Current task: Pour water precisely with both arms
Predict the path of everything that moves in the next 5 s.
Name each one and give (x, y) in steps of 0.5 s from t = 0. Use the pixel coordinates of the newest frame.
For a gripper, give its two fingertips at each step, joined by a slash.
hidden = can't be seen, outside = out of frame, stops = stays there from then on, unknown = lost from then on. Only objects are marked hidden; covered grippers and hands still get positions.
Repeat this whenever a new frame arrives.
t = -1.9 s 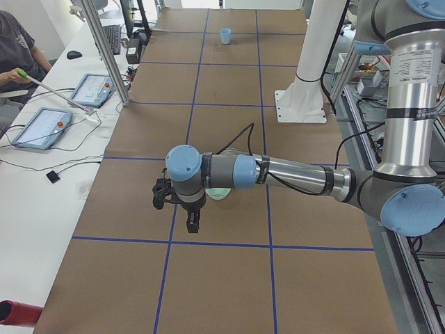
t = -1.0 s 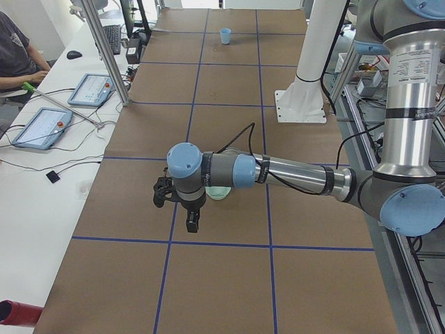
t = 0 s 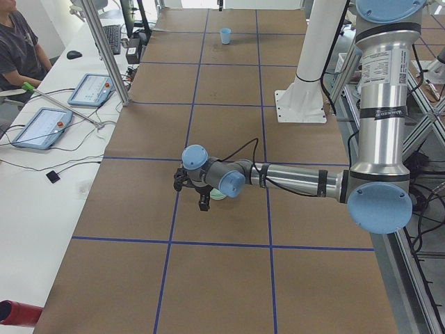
pale green bowl: (218, 189) hidden hidden hidden hidden hidden (208, 99) stops
robot's left gripper: (207, 207)/(210, 188) (210, 211)/(214, 192) (212, 204)/(214, 192) (212, 180)/(212, 179) (210, 132)/(210, 131) (210, 108)/(210, 107) stops

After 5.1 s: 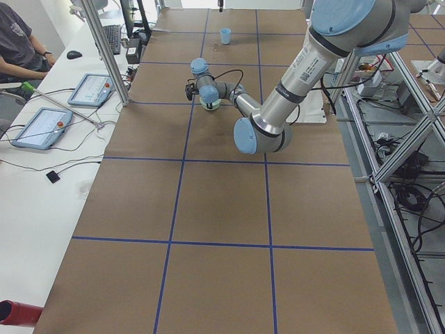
robot's left gripper: (211, 108)/(211, 107) (211, 109)/(209, 98) (209, 107)/(208, 92) (212, 115)/(210, 100) stops
robot's right gripper: (221, 12)/(220, 7) (221, 12)/(220, 7) (223, 16)/(220, 12) (226, 23)/(220, 19) (227, 28)/(220, 24) (227, 28)/(220, 23) (228, 29)/(221, 25) (228, 31)/(221, 27) (228, 33)/(221, 29) stops

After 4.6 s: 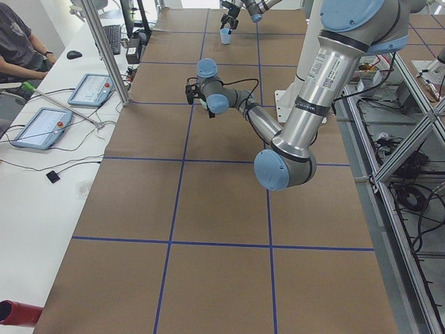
light blue cup: (225, 36) (225, 36) (225, 36) (223, 36) (221, 36) (216, 39) (210, 43) (210, 56) (210, 69) (211, 81) (210, 82)
robot's left gripper: (211, 117)/(209, 101) (212, 116)/(209, 100) (212, 116)/(209, 100) (212, 116)/(209, 100) (211, 115)/(209, 99) (209, 115)/(206, 99) (204, 124)/(203, 109) (199, 131)/(198, 115) (196, 137)/(196, 120) stops
robot's right gripper: (229, 34)/(222, 30) (230, 36)/(222, 32) (229, 37)/(222, 33) (227, 38)/(221, 35) (224, 38)/(219, 35) (216, 36)/(211, 33) (212, 51)/(207, 47) (219, 71)/(212, 65) (218, 82)/(211, 75) (216, 85)/(207, 78) (216, 85)/(207, 79)

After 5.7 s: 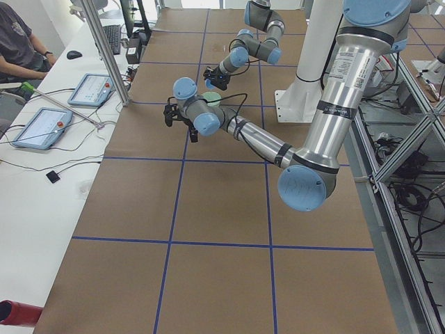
light blue cup: (210, 83) (208, 79) (206, 76) (203, 73) (207, 70) (210, 66) (213, 55) (214, 46) (218, 41) (220, 41) (222, 44)
robot's right gripper: (215, 83)/(206, 78) (214, 81)/(204, 77) (211, 78)/(202, 76) (208, 75)/(199, 74) (209, 77)/(200, 73) (214, 71)/(207, 62) (217, 59)/(212, 50) (215, 48)/(213, 41) (217, 44)/(216, 38) (219, 42)/(218, 37) (221, 47)/(220, 42)

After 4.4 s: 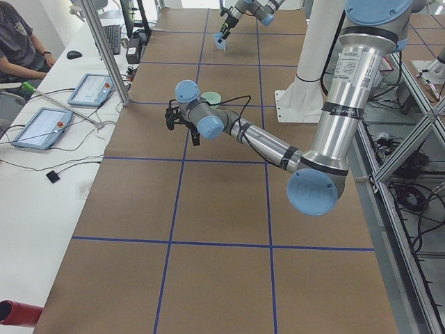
light blue cup: (220, 41) (221, 43) (223, 46) (225, 47) stops
robot's left gripper: (197, 143)/(196, 126) (198, 144)/(197, 126) (198, 144)/(197, 126) (198, 143)/(197, 125) (197, 142)/(197, 124) (197, 139)/(196, 121) (201, 132)/(200, 116) (206, 120)/(204, 106) (209, 114)/(207, 101) (213, 113)/(212, 103) (213, 110)/(213, 108)
robot's right gripper: (219, 42)/(218, 38) (221, 46)/(220, 41) (224, 49)/(222, 44) (224, 49)/(223, 44) (226, 48)/(224, 43) (229, 46)/(227, 40) (230, 42)/(228, 36) (226, 31)/(224, 26) (220, 20)/(218, 15) (218, 11)/(216, 6) (220, 7)/(217, 3)

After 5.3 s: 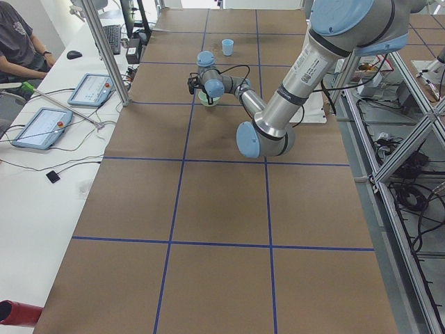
pale green bowl: (209, 97) (207, 126) (205, 155) (204, 174) (204, 184) (204, 193) stops
robot's left gripper: (211, 105)/(211, 105) (204, 113)/(204, 113) (203, 157)/(203, 156) (201, 193)/(201, 192) (201, 200)/(202, 198) (190, 200)/(196, 181) (174, 222)/(183, 200) (179, 238)/(186, 213) (186, 240)/(191, 214) (193, 233)/(198, 207) (200, 219)/(202, 194)

